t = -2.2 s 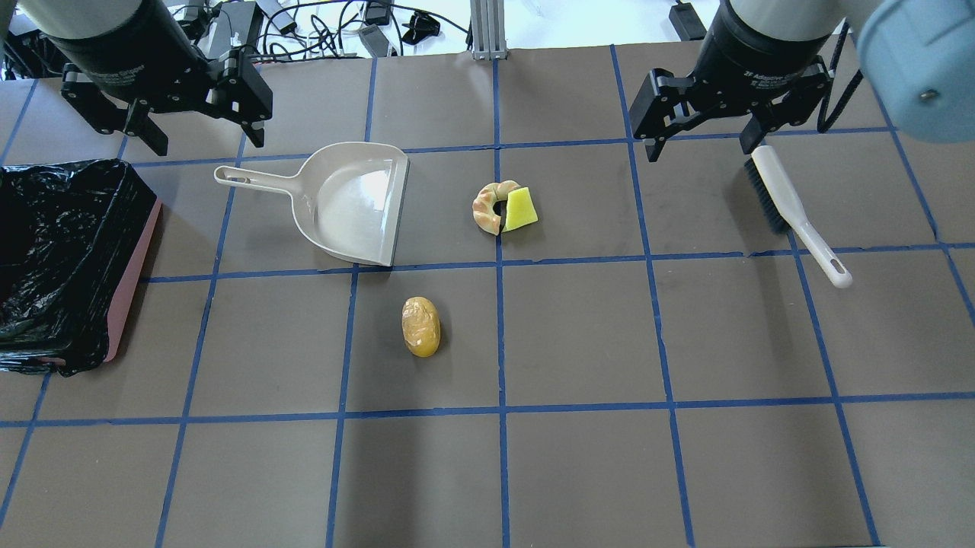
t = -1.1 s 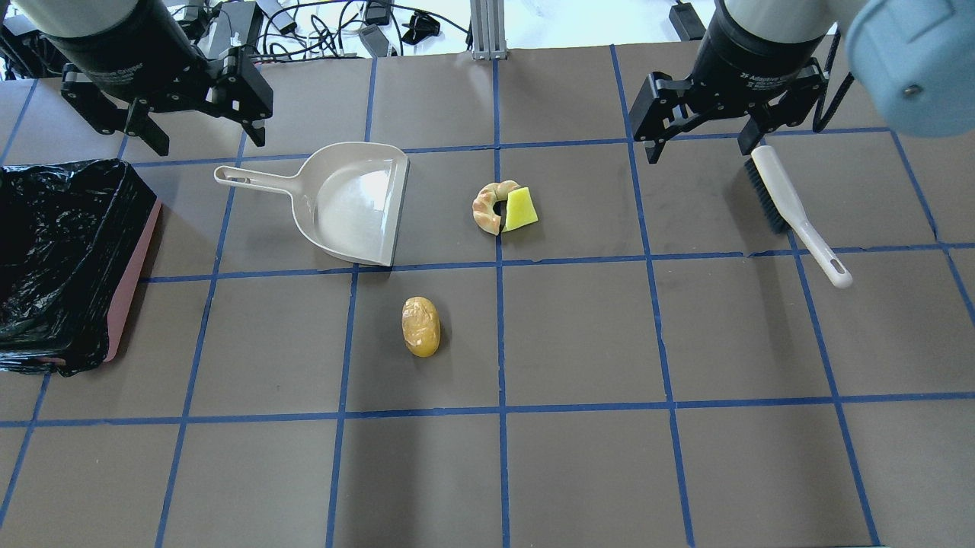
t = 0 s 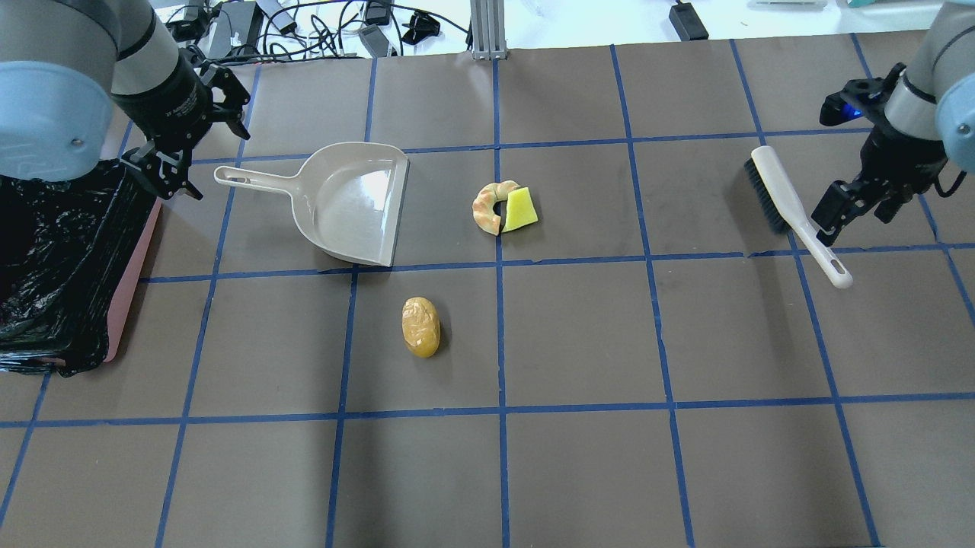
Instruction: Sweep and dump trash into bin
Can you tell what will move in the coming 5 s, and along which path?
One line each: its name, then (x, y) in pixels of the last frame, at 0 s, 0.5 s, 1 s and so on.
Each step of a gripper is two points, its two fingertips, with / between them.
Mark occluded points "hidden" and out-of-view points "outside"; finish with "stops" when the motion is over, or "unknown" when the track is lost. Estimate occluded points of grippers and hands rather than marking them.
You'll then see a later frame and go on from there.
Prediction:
beige dustpan: (335, 199) (335, 199) (335, 199) (335, 199) (335, 199) (336, 196) (344, 183) (366, 179) (388, 194) (397, 200) (401, 201)
white brush with black bristles: (794, 210) (794, 210) (794, 210) (794, 210) (793, 209) (780, 203) (738, 206) (668, 227) (587, 250) (527, 244) (478, 228)
croissant: (492, 205) (492, 205) (492, 205) (492, 205) (492, 205) (492, 205) (492, 205) (492, 205) (492, 205) (467, 194) (432, 178)
yellow sponge wedge: (519, 210) (519, 210) (519, 210) (519, 210) (519, 210) (519, 210) (519, 210) (519, 210) (519, 210) (489, 199) (447, 184)
robot's left gripper: (199, 192)/(242, 137) (220, 192)/(237, 139) (243, 198)/(255, 151) (247, 204)/(257, 159) (250, 211)/(260, 167) (252, 209)/(257, 183) (260, 187)/(263, 170) (292, 171)/(296, 154) (313, 190)/(316, 174) (320, 200)/(323, 184) (322, 201)/(324, 185)
robot's right gripper: (825, 238)/(880, 218) (813, 269)/(860, 252) (809, 275)/(853, 262) (811, 277)/(849, 268) (823, 274)/(838, 270) (821, 265)/(837, 261) (768, 270)/(786, 266) (647, 301)/(666, 301) (569, 327)/(587, 330) (518, 315)/(535, 318) (461, 285)/(477, 286)

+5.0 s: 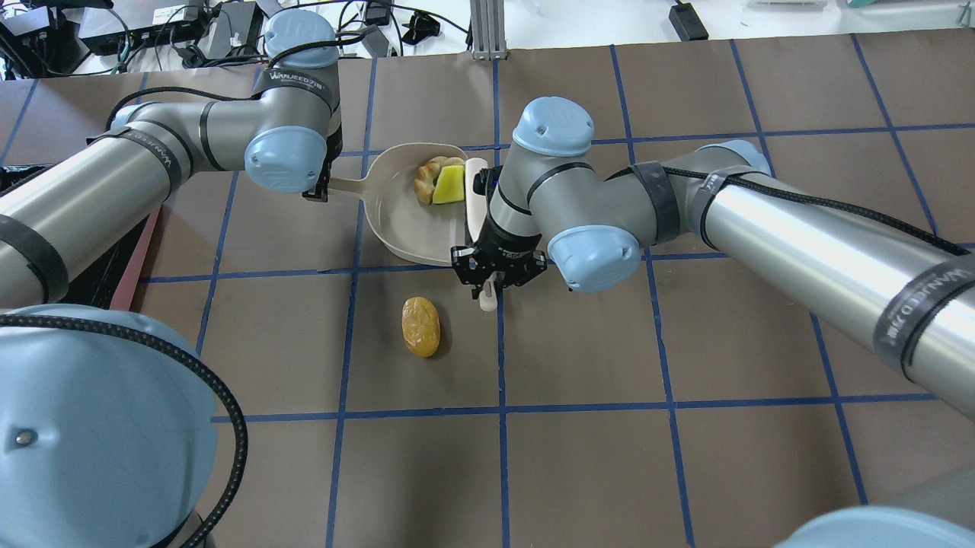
beige dustpan: (401, 201) (401, 201) (392, 188) (367, 197) (346, 251) (321, 258) (301, 274) (297, 321) (301, 347) (304, 350) (308, 353)
white brush with black bristles: (480, 230) (452, 208) (482, 221) (501, 252) (476, 323) (468, 350) (461, 371) (452, 385) (444, 389) (436, 389) (425, 386)
croissant: (434, 178) (405, 175) (403, 163) (386, 170) (367, 222) (343, 228) (324, 242) (327, 288) (333, 312) stops
yellow sponge wedge: (449, 184) (416, 176) (404, 164) (380, 173) (362, 226) (339, 232) (321, 246) (321, 292) (326, 317) stops
golden oval bread roll: (421, 326) (421, 326) (421, 326) (421, 326) (415, 355) (412, 372) hidden hidden hidden hidden hidden
robot's left gripper: (322, 201)/(324, 185) (322, 201)/(324, 185) (325, 192)/(327, 176) (282, 203)/(284, 186) (265, 258)/(269, 241) (235, 285)/(239, 266) (203, 267)/(208, 247) (208, 317)/(217, 298) (216, 331)/(227, 313) stops
robot's right gripper: (465, 288)/(481, 288) (443, 269)/(459, 269) (479, 280)/(497, 283) (493, 318)/(512, 324) (447, 383)/(465, 392) (432, 422)/(449, 431) (428, 430)/(446, 439) (418, 448)/(436, 457) (414, 446)/(432, 455) (409, 443)/(426, 452) (383, 450)/(401, 457)

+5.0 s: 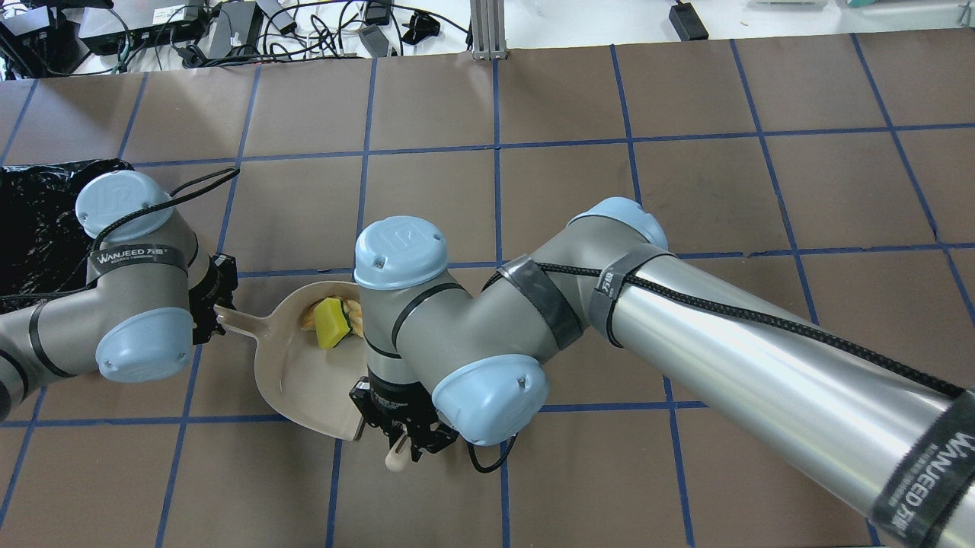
beige dustpan: (308, 353) (311, 351) (312, 350) (313, 348) (317, 346) (317, 346) (317, 345) (317, 343) (314, 332) (315, 310) (255, 252)
white brush with black bristles: (430, 388) (372, 363) (350, 341) (398, 360) (420, 425) (401, 454) (348, 395) (348, 379) (393, 365) (489, 285) (619, 236)
croissant: (335, 317) (335, 315) hidden (329, 314) hidden hidden hidden hidden hidden (314, 285) (254, 235)
yellow sponge wedge: (331, 323) (332, 321) hidden hidden hidden hidden hidden hidden hidden (319, 333) (265, 273)
golden oval bread roll: hidden hidden (381, 382) hidden hidden (397, 367) (354, 323) (343, 308) (356, 298) (360, 276) (300, 214)
robot's left gripper: (222, 333)/(232, 314) (225, 333)/(233, 315) (225, 332)/(234, 313) (226, 332)/(235, 313) (229, 333)/(237, 315) (229, 332)/(237, 313) (229, 331)/(237, 312) (229, 328)/(237, 310) (226, 316)/(234, 298) (228, 300)/(237, 282) (190, 248)/(199, 229)
robot's right gripper: (386, 450)/(404, 458) (335, 422)/(353, 428) (311, 401)/(330, 406) (370, 425)/(390, 430) (379, 505)/(397, 515) (332, 505)/(349, 516) (293, 462)/(311, 469) (306, 455)/(325, 460) (361, 443)/(380, 449) (482, 356)/(501, 358) (646, 279)/(666, 277)

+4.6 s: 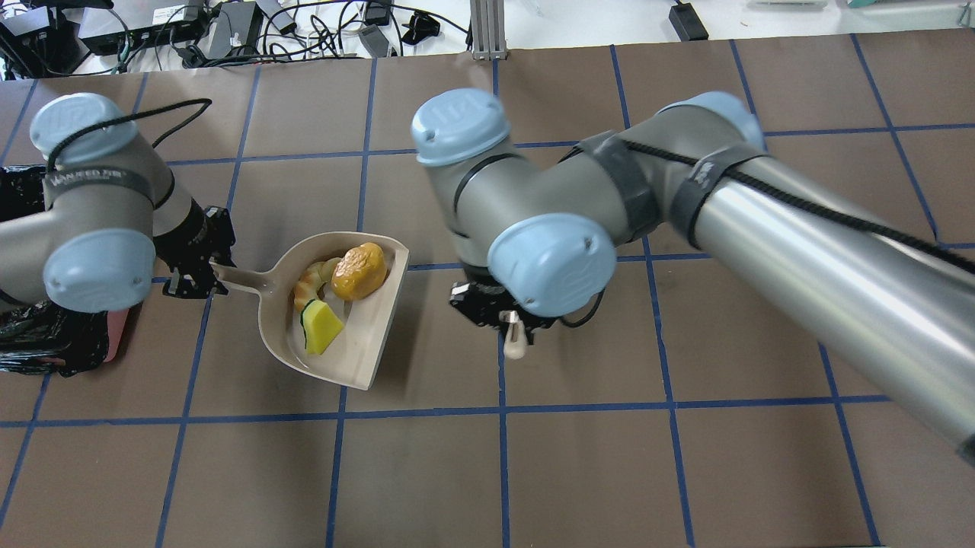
beige dustpan: (315, 304) (248, 246) (182, 187) (111, 160) (38, 163) (7, 172) (7, 171) (9, 158) (12, 144) (12, 133) (11, 109)
white brush with black bristles: (507, 271) (632, 232) (757, 192) (809, 178) (795, 187) (788, 191) stops
croissant: (314, 285) (247, 229) (180, 174) hidden hidden hidden hidden hidden (38, 242) (47, 268) hidden
yellow sponge wedge: (320, 327) (259, 267) (198, 206) (127, 179) (47, 185) (10, 196) (19, 212) (47, 228) (75, 244) (86, 242) (87, 241)
golden oval bread roll: (360, 271) (293, 208) (227, 145) (152, 119) (68, 130) (29, 145) (24, 183) (19, 241) (15, 299) (13, 315) (12, 315)
robot's left gripper: (226, 295)/(234, 277) (184, 243)/(193, 224) (93, 188)/(99, 167) (1, 171)/(7, 150) outside outside outside outside outside outside outside
robot's right gripper: (499, 347)/(518, 348) (665, 271)/(686, 269) (817, 234)/(836, 232) (828, 243)/(846, 242) (807, 253)/(824, 252) (804, 252)/(820, 251) (796, 253)/(826, 251) (791, 236)/(850, 234) (830, 187)/(899, 184) (899, 144)/outside (811, 112)/(902, 102)

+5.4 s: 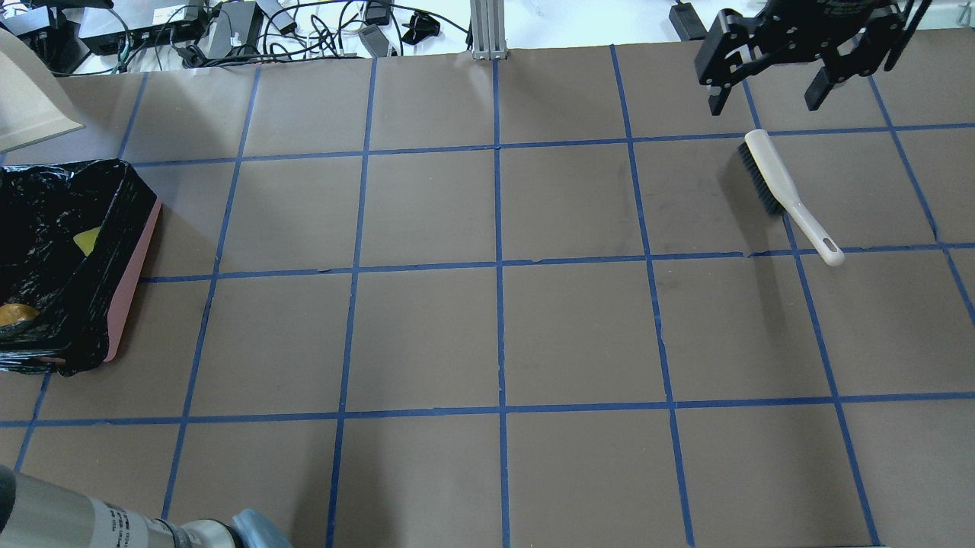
beige dustpan: (11, 91) (36, 75) (127, 89) (227, 107) (299, 134) (331, 174) (335, 182) (336, 187) stops
robot's left gripper: outside outside outside (129, 53)/(138, 32) (215, 145)/(219, 126) (246, 180)/(249, 164) (254, 189)/(257, 174) (256, 193)/(259, 178) (256, 198)/(260, 179) (240, 178)/(254, 139) (192, 119)/(240, 81)
robot's right gripper: (716, 111)/(805, 107) (695, 128)/(783, 125) (693, 114)/(781, 111) stops

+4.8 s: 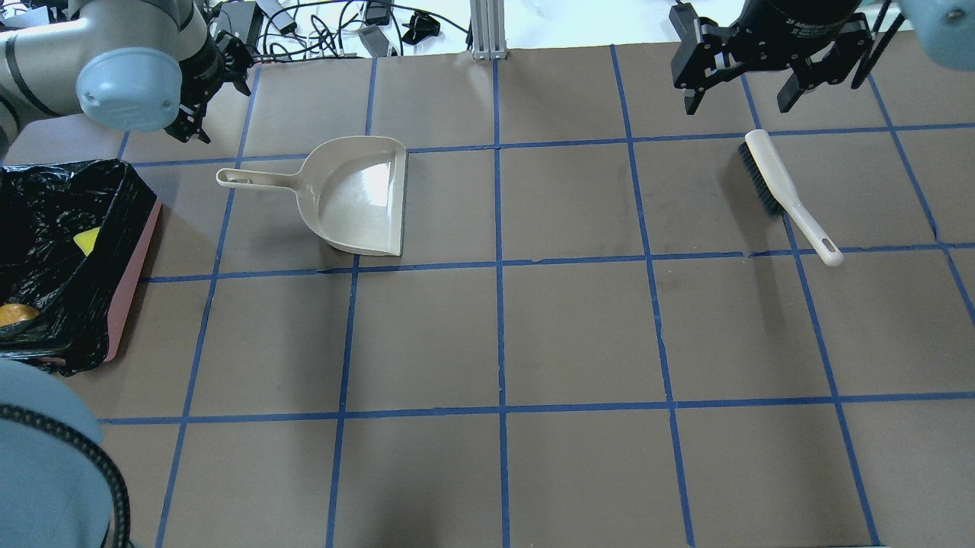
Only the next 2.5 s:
robot's left gripper: (208, 141)/(243, 98) (167, 95)/(234, 69) (250, 130)/(322, 114) (268, 165)/(349, 158) (224, 179)/(308, 184) (155, 173)/(238, 172)

